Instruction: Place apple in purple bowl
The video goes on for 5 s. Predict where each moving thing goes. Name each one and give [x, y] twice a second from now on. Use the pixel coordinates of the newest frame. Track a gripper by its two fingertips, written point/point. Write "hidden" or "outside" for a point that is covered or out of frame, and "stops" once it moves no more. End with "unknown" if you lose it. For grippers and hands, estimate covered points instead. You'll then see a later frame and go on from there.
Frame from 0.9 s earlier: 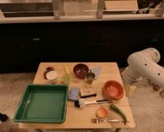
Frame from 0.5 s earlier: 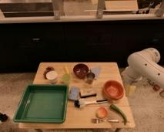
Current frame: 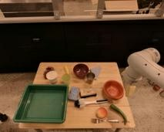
red and yellow apple: [102, 113] [102, 113] [102, 113] [102, 113] [102, 113] [102, 113] [102, 113] [102, 113] [102, 113] [102, 111] [101, 109]
robot gripper: [129, 96]/[124, 88] [127, 99]/[121, 91] [124, 102]/[117, 93] [122, 105]/[114, 96] [119, 108]/[111, 99] [117, 111]/[107, 102] [114, 114]/[104, 105] [112, 117]/[100, 108] [109, 120]/[97, 110] [108, 119]/[96, 109] [107, 116]/[96, 107]

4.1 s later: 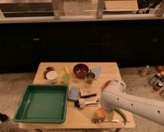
red and yellow apple: [102, 113] [102, 111] [101, 109] [101, 107] [100, 105] [100, 103] [100, 101] [99, 99] [99, 97] [99, 94] [98, 92]
robot gripper: [109, 120]/[96, 111] [108, 118]/[96, 109] [107, 116]/[96, 107] [107, 113]/[96, 104] [106, 111]/[95, 102] [105, 109]/[95, 100] [105, 106]/[95, 98] [104, 104]/[95, 96] [104, 102]/[94, 94] [103, 99]/[94, 92] [102, 97]/[94, 89]

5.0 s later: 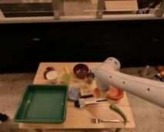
red and yellow apple: [98, 92] [98, 91] [99, 89] [99, 88] [99, 86] [100, 84] [100, 83] [100, 81] [100, 79] [101, 78] [101, 76]
robot gripper: [102, 97]/[94, 89] [102, 95]/[94, 88] [102, 94]/[95, 86] [103, 92]/[95, 85] [103, 90]/[95, 83] [103, 88]/[96, 82] [103, 87]/[96, 80] [103, 85]/[97, 79] [103, 83]/[97, 77] [103, 82]/[97, 76] [104, 80]/[98, 74]

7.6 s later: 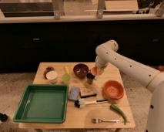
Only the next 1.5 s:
red and yellow apple: [95, 71] [95, 69] [93, 68] [91, 67]
robot gripper: [98, 74]/[93, 69] [97, 73]/[92, 67] [96, 72]/[91, 65] [94, 71]/[89, 65]

